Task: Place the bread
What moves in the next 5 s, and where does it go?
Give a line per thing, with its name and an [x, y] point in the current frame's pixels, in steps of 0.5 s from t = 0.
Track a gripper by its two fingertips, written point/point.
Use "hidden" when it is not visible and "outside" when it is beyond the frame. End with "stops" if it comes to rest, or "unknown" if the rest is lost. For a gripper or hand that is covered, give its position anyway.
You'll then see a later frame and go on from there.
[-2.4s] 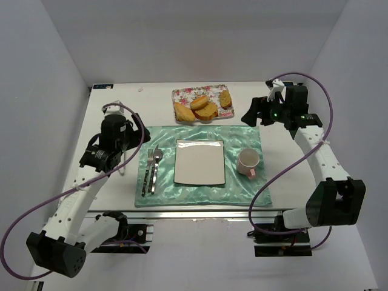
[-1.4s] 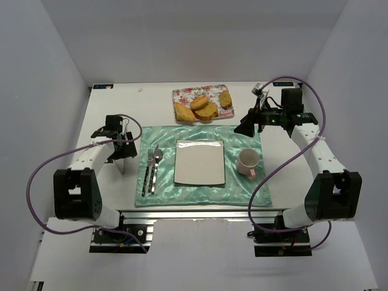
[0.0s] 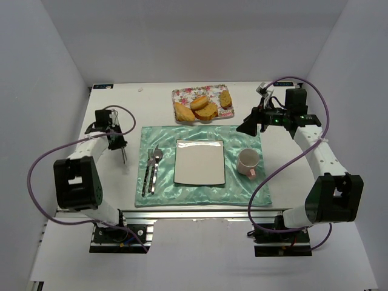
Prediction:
metal tongs: [120, 137] [157, 114] [194, 99] [213, 99] [216, 107] [215, 112] [215, 109] [215, 108] [217, 111] [216, 113] [215, 114]
robot's left gripper: [123, 146]/[125, 145] [164, 116]/[169, 115] [194, 99]/[200, 98] [208, 107]/[215, 108] [208, 109]/[216, 110] [209, 119]/[217, 120] [210, 117]/[217, 119] [211, 112]/[218, 115] [213, 117]/[220, 120] [210, 120]/[215, 122] [210, 122]/[213, 123]
robot's right gripper: [236, 129]/[243, 121] [238, 127]/[245, 120] [248, 123]/[256, 117] [256, 121]/[264, 117] [256, 122]/[263, 117] stops

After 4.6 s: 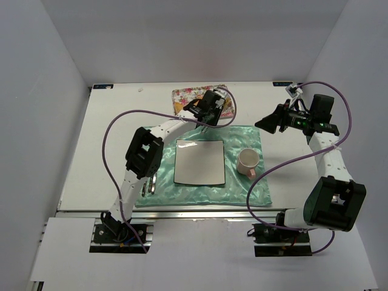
metal tongs: [215, 113] [215, 113] [212, 105] [192, 139] [182, 173] [182, 175] [181, 148] [187, 120] [191, 109] [190, 107] [187, 98]
small bread slice: [226, 101] [226, 100] [226, 87] [216, 119] [208, 155] stops
golden bagel: [199, 102] [199, 102] hidden [199, 102] [199, 102] [199, 102] [199, 102] [200, 102] [201, 102] [200, 99] [200, 87]
robot's left gripper: [210, 121]/[215, 123] [210, 121]/[213, 122] [209, 110]/[212, 111] [187, 148]/[189, 149] [178, 178]/[180, 179] [175, 180]/[180, 184] [176, 151]/[184, 155] [178, 117]/[185, 121] [183, 113]/[190, 118] [185, 111]/[188, 114] [182, 94]/[186, 96]

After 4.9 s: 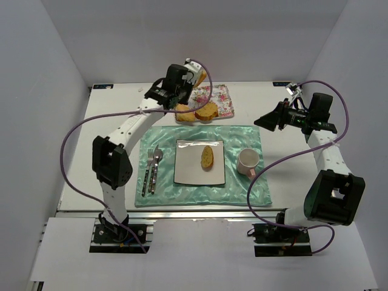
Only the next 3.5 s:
metal tongs: [187, 91] [184, 138] [184, 160] [184, 169] [175, 157] [140, 146] [124, 154] [123, 152]
golden bagel: [199, 78] [204, 131] [206, 150] [203, 157] stops
robot's left gripper: [183, 94]/[187, 96] [178, 142]/[182, 145] [178, 166]/[181, 169] [176, 172]/[184, 178] [175, 166]/[182, 170] [133, 145]/[136, 145] [118, 163]/[130, 161] [111, 160]/[128, 155]
robot's right gripper: [254, 121]/[259, 118] [254, 122]/[259, 119] [254, 121]/[259, 119] [254, 122]/[259, 119] [254, 122]/[259, 119] [248, 126]/[252, 122] [244, 126]/[249, 122] [244, 128]/[251, 121]

